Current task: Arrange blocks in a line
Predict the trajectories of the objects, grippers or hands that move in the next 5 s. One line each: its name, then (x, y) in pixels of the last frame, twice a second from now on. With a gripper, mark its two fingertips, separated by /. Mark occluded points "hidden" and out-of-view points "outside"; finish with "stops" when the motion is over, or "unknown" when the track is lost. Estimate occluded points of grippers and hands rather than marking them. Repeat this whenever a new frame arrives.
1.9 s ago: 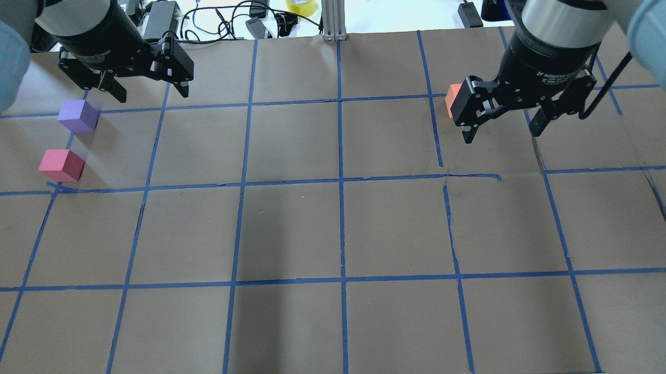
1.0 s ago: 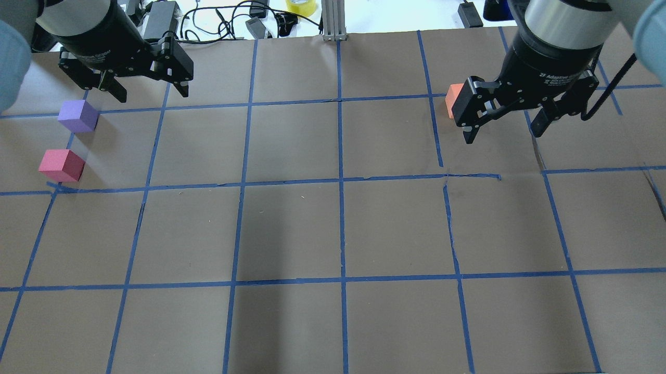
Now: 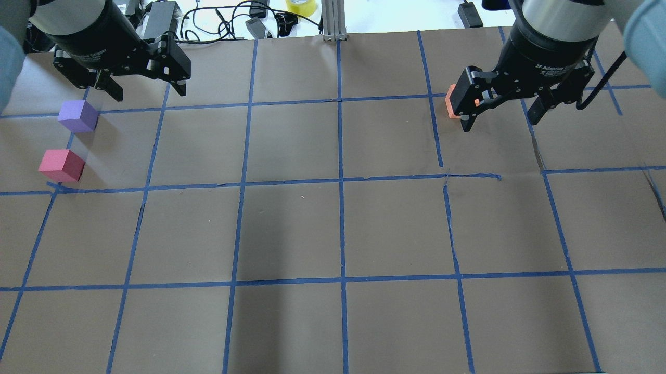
orange block: (462, 101) (462, 101) (462, 101) (462, 101) (462, 101) (462, 101) (462, 101) (462, 101) (462, 99) (444, 89) (371, 110)
robot's right gripper: (467, 126)/(527, 120) (469, 106)/(525, 101) (464, 93)/(514, 90) (452, 83)/(494, 80) (457, 88)/(494, 83) (452, 92)/(487, 89) (448, 96)/(481, 93) (447, 101)/(478, 98) (451, 96)/(471, 95) (412, 84)/(433, 84) (346, 103)/(368, 101)

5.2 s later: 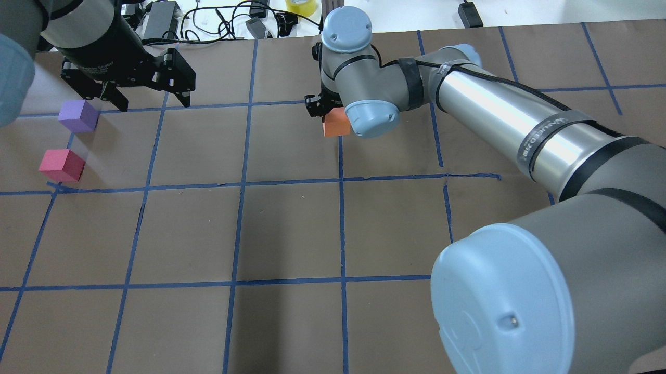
orange block: (336, 121) (321, 136) (319, 140) (319, 141) (319, 142) (319, 142) (319, 142) (319, 142) (319, 142) (321, 142) (313, 136)
robot's left gripper: (130, 108)/(186, 102) (130, 108)/(186, 102) (130, 108)/(186, 102) (135, 107)/(190, 101) (154, 93)/(203, 89) (193, 94)/(235, 92) (255, 102)/(293, 100) (292, 119)/(328, 117) (306, 132)/(341, 132) (308, 137)/(341, 137) (312, 133)/(332, 134)
robot's right gripper: (325, 118)/(346, 116) (310, 134)/(331, 133) (311, 136)/(331, 137) (305, 138)/(338, 138) (314, 125)/(351, 126) (377, 101)/(421, 99) (446, 91)/(496, 85) (460, 97)/(512, 90) (459, 98)/(513, 91) (466, 112)/(523, 108) (470, 111)/(529, 108)

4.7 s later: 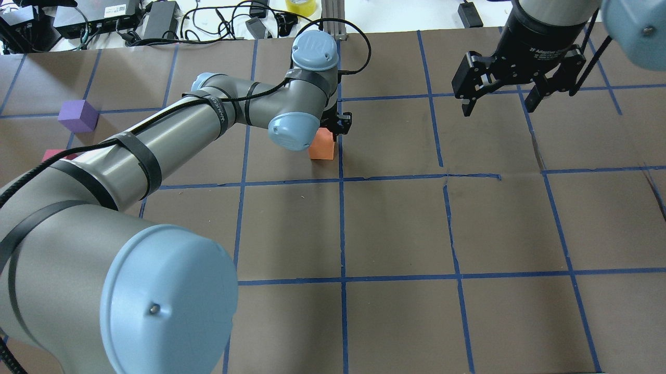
orange block: (322, 142) (308, 133) (245, 120) (176, 112) (111, 116) (66, 117) (60, 121) (59, 124) (59, 126) (61, 128) (66, 133)
robot's left gripper: (309, 136)/(339, 136) (305, 128)/(325, 128) (242, 106)/(262, 103) (171, 109)/(191, 106) (102, 114)/(121, 115) (61, 113)/(82, 114) (50, 120)/(71, 120) (50, 124)/(69, 122) (55, 124)/(73, 123) (58, 126)/(76, 125) (65, 132)/(83, 131)
robot's right gripper: (467, 112)/(525, 108) (470, 111)/(529, 109) (469, 116)/(528, 113) (467, 122)/(526, 119) (463, 130)/(520, 126) stops

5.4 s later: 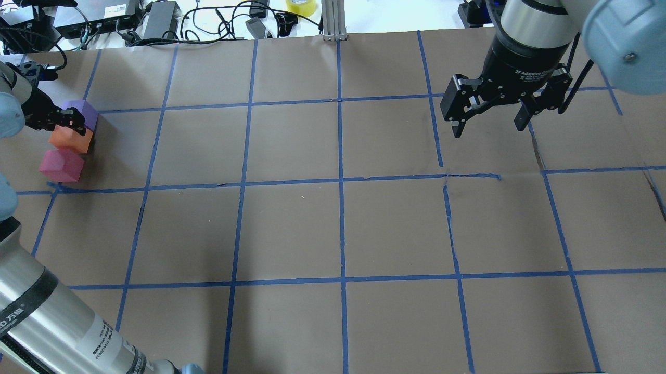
robot's left gripper: (68, 135)/(86, 134) (69, 136)/(87, 135) (65, 139)/(83, 138) (66, 141)/(83, 139) (67, 141)/(84, 140) (59, 140)/(89, 138) (39, 119)/(75, 117) outside/(24, 100) outside/(47, 98) (115, 92)/(170, 91) (147, 95)/(201, 94)

